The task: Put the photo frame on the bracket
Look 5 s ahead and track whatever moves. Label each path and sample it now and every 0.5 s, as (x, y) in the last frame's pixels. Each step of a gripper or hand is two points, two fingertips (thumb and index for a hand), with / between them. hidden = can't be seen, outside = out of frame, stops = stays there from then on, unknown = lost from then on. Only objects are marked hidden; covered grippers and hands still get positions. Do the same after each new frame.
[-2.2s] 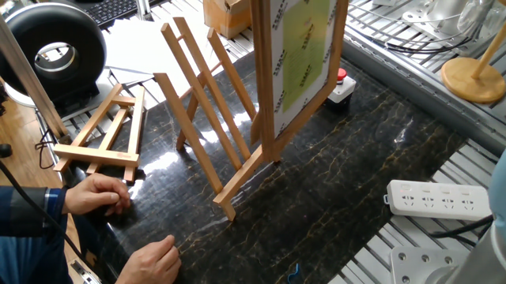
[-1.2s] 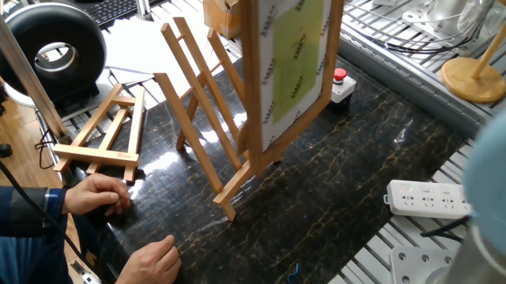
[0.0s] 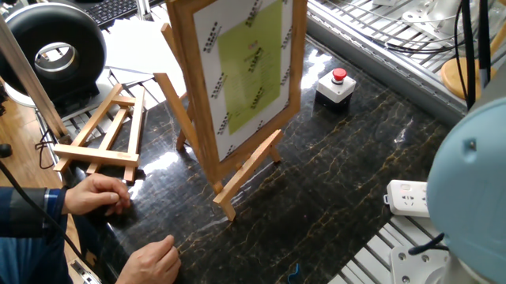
wooden photo frame: (244, 68) (230, 77) (224, 81) (223, 83) (226, 86) (229, 89) (231, 88) (233, 88) (233, 91) stops
human hand on the left: (118, 198)/(127, 205) (140, 174)/(153, 164) (180, 128)/(188, 118) (183, 118)/(188, 105) (153, 166)/(160, 161) (124, 215)/(131, 218) (124, 211)/(131, 215) stops
gripper: outside outside (197, 2)/(196, 1) (199, 6)/(199, 6) (203, 8)/(203, 8) (204, 12)/(204, 11) (207, 14)/(206, 14) (210, 15)/(210, 15) stops

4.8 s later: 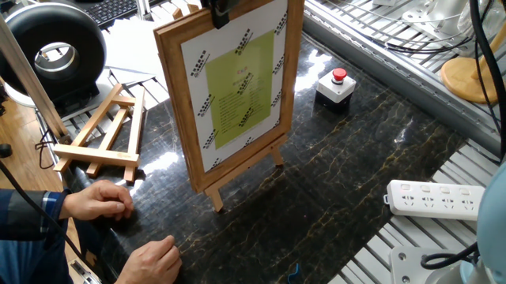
wooden photo frame: (234, 92) (233, 93) (231, 93) (229, 94) (228, 94) (226, 92) (223, 91) (220, 89) (216, 87) (214, 86) (211, 84)
gripper: (210, 18)/(209, 18) (209, 20)/(209, 19) (212, 24)/(203, 16) (214, 26)/(199, 13) (215, 23)/(199, 10) (216, 16)/(200, 3) (211, 13)/outside (202, 8)/outside (195, 10)/outside (194, 11)/outside (193, 7)/outside

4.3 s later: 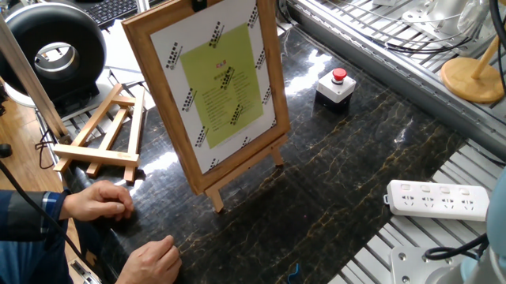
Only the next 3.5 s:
gripper: (194, 11)/outside (193, 9)/outside (192, 6)/outside (191, 5)/outside outside outside outside outside

